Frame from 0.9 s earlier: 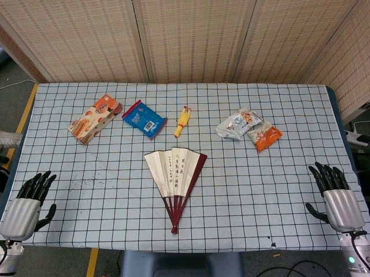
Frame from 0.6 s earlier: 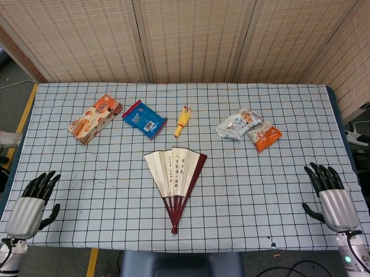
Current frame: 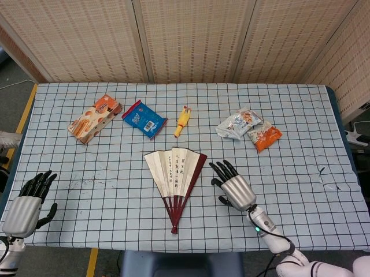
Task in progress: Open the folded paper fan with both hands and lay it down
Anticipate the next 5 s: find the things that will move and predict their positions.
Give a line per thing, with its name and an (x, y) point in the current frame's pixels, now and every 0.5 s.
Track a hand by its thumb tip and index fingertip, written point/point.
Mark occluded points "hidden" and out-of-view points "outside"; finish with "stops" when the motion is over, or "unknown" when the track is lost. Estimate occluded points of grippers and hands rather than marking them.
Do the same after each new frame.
paper folding fan: (175, 179) (173, 178) (173, 178) (172, 177) (164, 183) (152, 178) (142, 178) (140, 178) (146, 168) (154, 168) (155, 181)
left robot hand: (55, 204)/(57, 174) (50, 203)/(50, 174) (48, 202)/(48, 173) (49, 202)/(49, 173) (69, 203)/(73, 179) (109, 203)/(110, 174) (110, 208)/(123, 164) (126, 196)/(132, 172) (110, 193)/(119, 163) (102, 181)/(102, 158) (94, 193)/(95, 167)
right robot hand: (220, 197)/(212, 184) (187, 193)/(180, 184) (184, 192)/(178, 184) (182, 191)/(178, 184) (172, 191)/(169, 185) (160, 181)/(158, 175) (146, 182)/(145, 175) (146, 182)/(145, 175) (157, 175)/(157, 169) (177, 182)/(176, 175) (197, 199)/(196, 192)

